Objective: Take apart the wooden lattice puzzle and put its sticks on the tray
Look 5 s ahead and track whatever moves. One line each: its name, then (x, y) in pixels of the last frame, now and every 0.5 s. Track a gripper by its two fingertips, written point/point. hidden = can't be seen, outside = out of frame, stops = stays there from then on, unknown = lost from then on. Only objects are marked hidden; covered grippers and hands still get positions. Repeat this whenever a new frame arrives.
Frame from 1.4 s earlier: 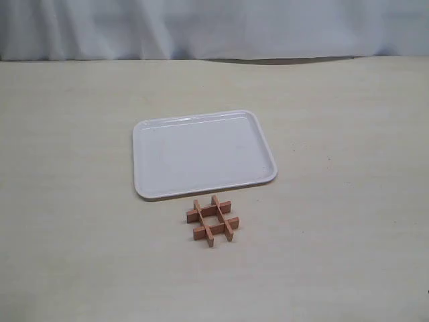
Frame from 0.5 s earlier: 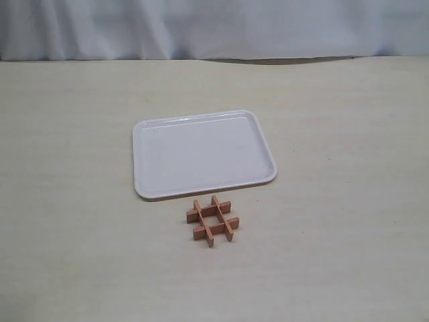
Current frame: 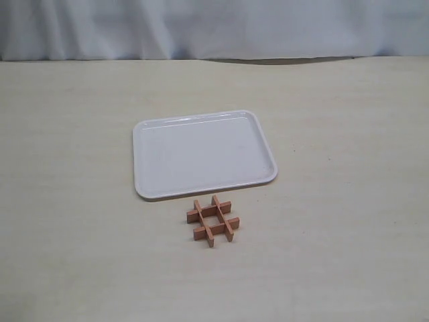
notched wooden stick: (222, 218) (222, 218) (222, 218) (222, 218) (222, 218) (222, 218) (218, 215) (210, 207) (230, 137) (240, 130) (230, 149)
notched wooden stick: (208, 212) (208, 212) (208, 212) (208, 212) (208, 212) (208, 212) (205, 213) (198, 215) stops
robot's right gripper: outside (340, 154)/(343, 153) (236, 226)/(244, 218) (230, 245)/(248, 230) (218, 239)/(237, 224) (223, 243)/(242, 228) (223, 244)/(239, 230) (225, 227)/(228, 224) (243, 153)/(246, 150) (248, 145)/(252, 143) (205, 153)/(227, 131)

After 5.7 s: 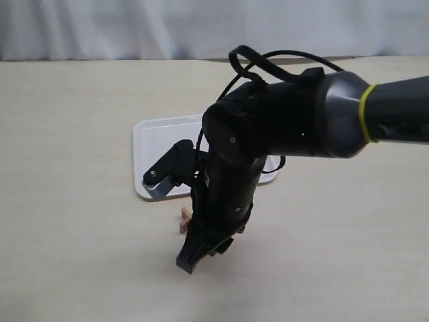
notched wooden stick: (198, 228) (198, 228) (198, 228) (197, 228) (190, 220) (188, 147) stops
robot's right gripper: (206, 255)/(221, 233) (199, 251)/(215, 229) (201, 252)/(217, 231) (202, 253)/(217, 234) (204, 237)/(207, 233) (202, 166)/(205, 162) (197, 157)/(209, 148) (204, 183)/(223, 154) (228, 232)/(226, 196) (225, 233)/(223, 207) (223, 230)/(221, 208)

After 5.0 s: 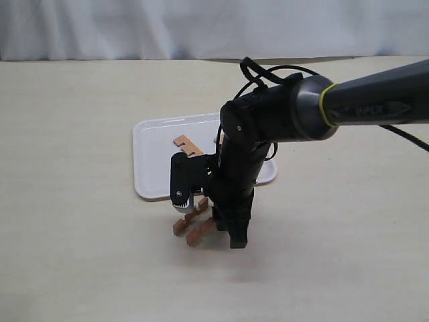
notched wooden stick: (204, 226) (201, 215) (202, 150) (219, 140) (224, 156) (222, 159) stops
notched wooden stick: (191, 216) (177, 213) (174, 213) stops
robot's right gripper: (223, 230)/(221, 208) (230, 225)/(230, 221) (206, 146)/(208, 142) (239, 153)/(244, 149) (193, 162)/(215, 135) (163, 229)/(176, 194) (194, 232)/(195, 196) (194, 239)/(194, 203) (201, 240)/(201, 215) (188, 236)/(197, 208) (180, 237)/(197, 211)

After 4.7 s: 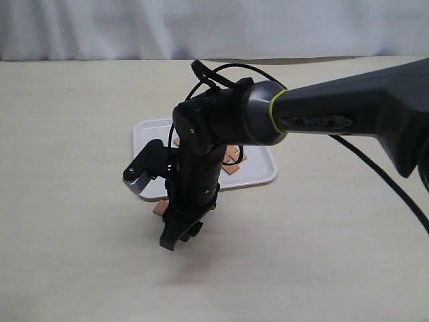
notched wooden stick: (174, 215) (174, 215) (174, 215) (173, 216) (160, 171) (226, 130) (245, 130) (245, 141) stops
robot's right gripper: (181, 240)/(195, 213) (179, 233)/(197, 208) (177, 237)/(192, 209) (185, 233)/(194, 218) (173, 206)/(183, 190) (234, 138)/(247, 129) (239, 147)/(262, 134) (305, 151)/(308, 150) (416, 94)/(420, 94) outside outside

